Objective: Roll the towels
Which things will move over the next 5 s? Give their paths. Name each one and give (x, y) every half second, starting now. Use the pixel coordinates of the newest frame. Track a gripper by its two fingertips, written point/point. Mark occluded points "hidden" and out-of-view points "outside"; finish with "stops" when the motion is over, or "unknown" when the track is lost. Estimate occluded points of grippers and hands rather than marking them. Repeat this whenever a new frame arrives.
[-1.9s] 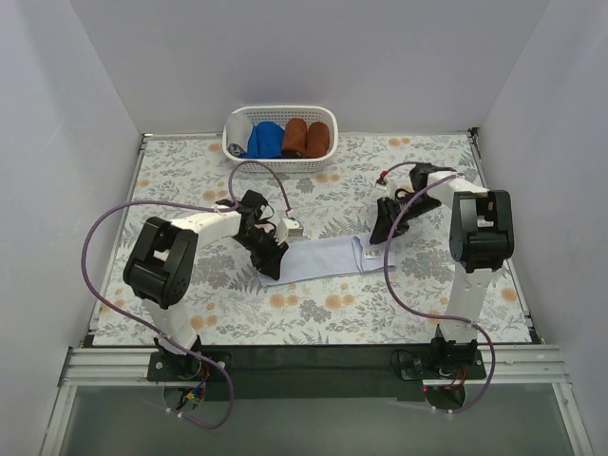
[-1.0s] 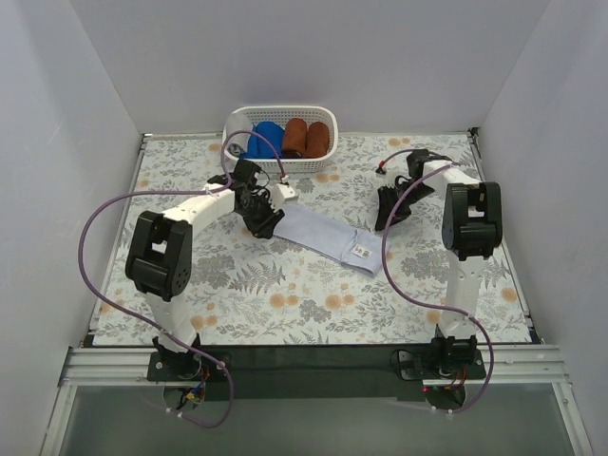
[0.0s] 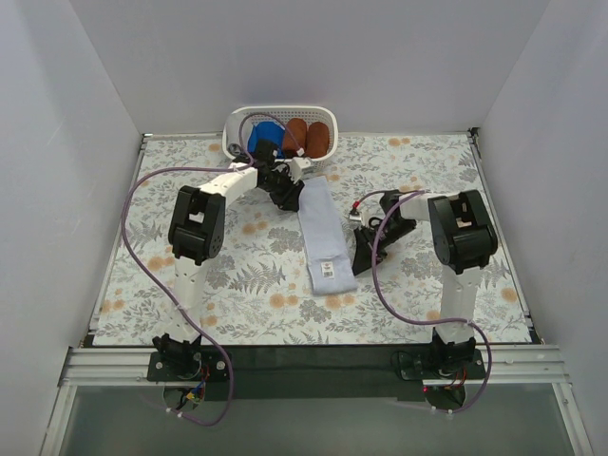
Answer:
light blue towel: (325, 236) (324, 235) (323, 235) (323, 238) (323, 240) (323, 240) (323, 242) (323, 243) stops
robot's left gripper: (295, 205)/(299, 210) (292, 220)/(296, 238) (325, 283)/(318, 305) (334, 278)/(330, 294) (330, 284)/(329, 288) (326, 287)/(326, 289) (328, 290)/(328, 292) (328, 290)/(328, 291) (326, 289)/(327, 290) (302, 265)/(303, 271) (299, 266)/(299, 285)
robot's right gripper: (352, 273)/(355, 273) (353, 241)/(359, 238) (331, 263)/(335, 261) (332, 267)/(334, 266) (333, 275)/(335, 275) (348, 263)/(353, 261) (357, 267)/(365, 254) (332, 286)/(336, 264) (336, 291)/(336, 288) (330, 292)/(330, 290) (328, 296)/(328, 295)

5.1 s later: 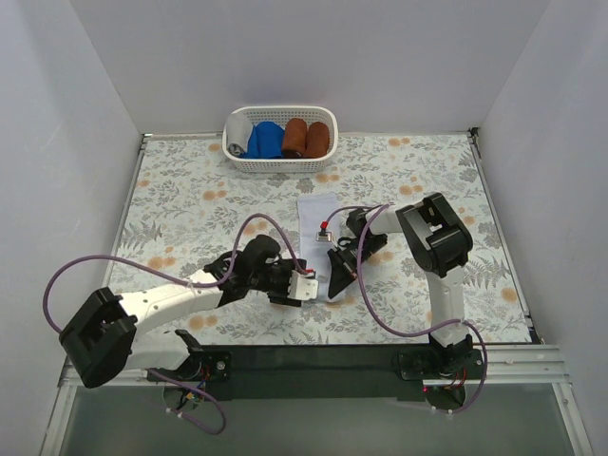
light blue towel: (321, 248) (321, 248) (320, 250) (319, 250) (318, 247) (318, 251) (318, 256) (319, 260) (322, 262) stops
robot's left gripper: (303, 273)/(301, 293) (322, 283)/(316, 302) (317, 294)/(316, 299) (318, 291)/(318, 293) (317, 288)/(317, 289) (315, 287)/(315, 287) (302, 269)/(301, 274) (285, 264)/(286, 282) (315, 288)/(309, 308) (318, 301)/(315, 309) (321, 298)/(320, 302)
robot's right gripper: (328, 296)/(329, 296) (328, 296)/(328, 296) (335, 275)/(338, 275) (366, 246)/(372, 236) (336, 289)/(338, 270) (328, 285)/(328, 280) (327, 297)/(327, 294) (324, 303)/(324, 302) (326, 303)/(326, 304) (337, 283)/(339, 283) (367, 266)/(372, 257)

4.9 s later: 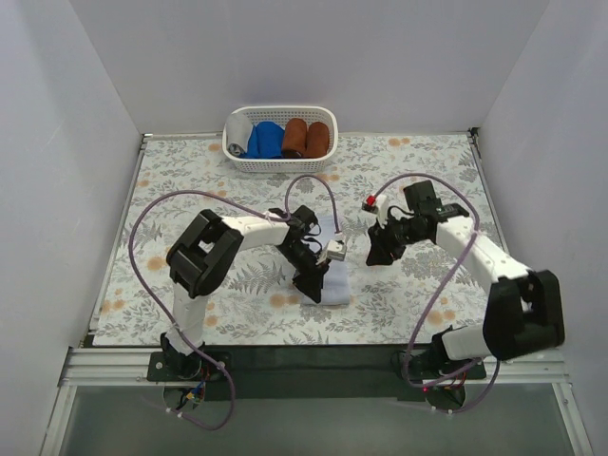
light blue towel: (325, 260) (324, 261) (319, 262) (315, 267) (313, 276) (315, 276) (321, 274) (319, 274) (316, 275) (315, 280) (313, 285)
robot's left gripper: (321, 298)/(320, 303) (319, 297)/(318, 298) (316, 296)/(316, 297) (267, 260)/(269, 267) (279, 278)/(276, 306) (303, 300)/(296, 317) (310, 302)/(308, 307) (311, 300)/(310, 303) (306, 305)/(306, 306) (300, 301)/(299, 304) (258, 245)/(263, 269)
robot's right gripper: (366, 262)/(371, 255) (339, 295)/(340, 278) (331, 295)/(331, 291) (324, 309)/(324, 306) (320, 312)/(320, 311) (322, 313)/(322, 313) (338, 279)/(341, 275) (353, 277)/(358, 264) (330, 308)/(330, 285) (324, 304)/(324, 301) (321, 309)/(321, 307)

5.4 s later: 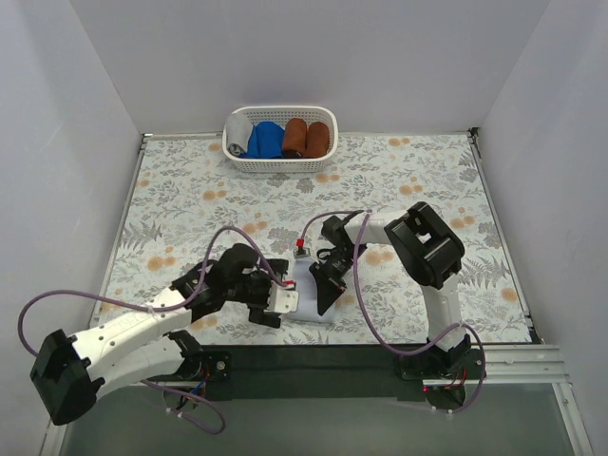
light blue towel: (312, 290) (315, 290) (318, 288) (321, 287) (321, 284) (318, 284) (316, 283) (319, 284) (321, 284) (323, 281) (327, 286)
robot's left gripper: (287, 273)/(282, 312) (307, 299)/(298, 328) (311, 308)/(309, 315) (313, 303)/(312, 309) (313, 299)/(313, 301) (311, 296)/(311, 296) (294, 274)/(295, 280) (289, 258)/(287, 284) (316, 284)/(305, 308) (320, 286)/(318, 290) (326, 291)/(325, 296)
robot's right gripper: (319, 313)/(319, 312) (322, 312)/(322, 312) (326, 309)/(326, 308) (356, 257)/(361, 244) (347, 284)/(350, 266) (327, 299)/(327, 289) (326, 292)/(326, 289) (325, 292)/(325, 290) (327, 292)/(327, 291) (331, 289)/(330, 289) (365, 238)/(368, 233)

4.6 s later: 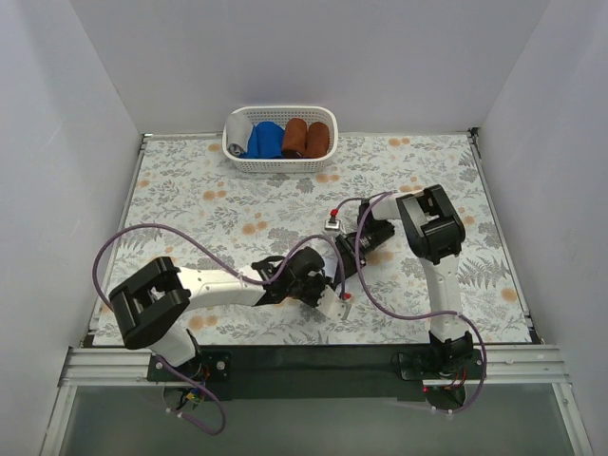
light blue towel: (324, 280) (328, 287) (328, 281) (328, 275) (320, 276) (312, 277) (312, 279) (312, 280) (316, 283) (310, 217) (284, 127)
robot's left gripper: (322, 284)/(321, 289) (325, 289)/(324, 294) (324, 275)/(324, 277) (323, 274)/(323, 276) (311, 271)/(313, 276) (268, 230)/(279, 248) (302, 273)/(298, 301) (312, 275)/(308, 293) (315, 280)/(314, 290) (304, 223)/(307, 231) (275, 112)/(284, 116)
robot's right gripper: (334, 283)/(334, 283) (374, 242)/(378, 236) (365, 272)/(368, 259) (338, 282)/(339, 265) (331, 280)/(330, 276) (322, 281)/(321, 279) (319, 286)/(320, 286) (321, 285)/(322, 286) (336, 265)/(342, 265) (375, 226)/(387, 220) (385, 220)/(398, 217)

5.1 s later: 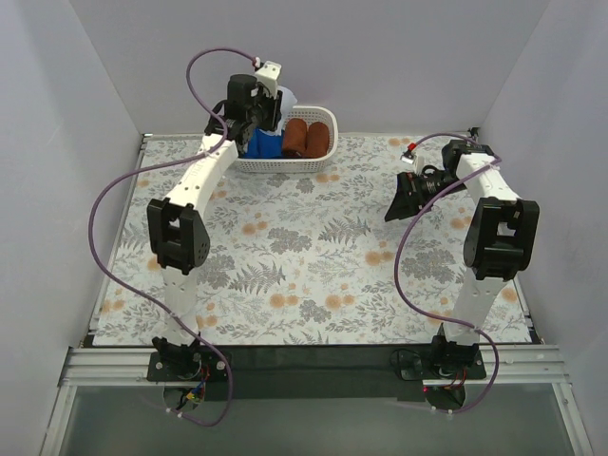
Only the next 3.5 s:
light blue towel: (277, 109) hidden hidden hidden hidden (258, 136) stops
robot's left gripper: (272, 113)/(281, 116) (257, 136)/(265, 138) (253, 140)/(262, 141) (252, 140)/(263, 141) (249, 136)/(268, 138) (252, 103)/(283, 113) (245, 138)/(275, 157) (236, 207)/(262, 225)
robot's right gripper: (385, 219)/(398, 217) (383, 218)/(396, 218) (382, 220)/(395, 220) (382, 220)/(395, 220) (382, 220)/(395, 220) (385, 217)/(398, 217) (413, 205)/(431, 201) (405, 256)/(425, 251)

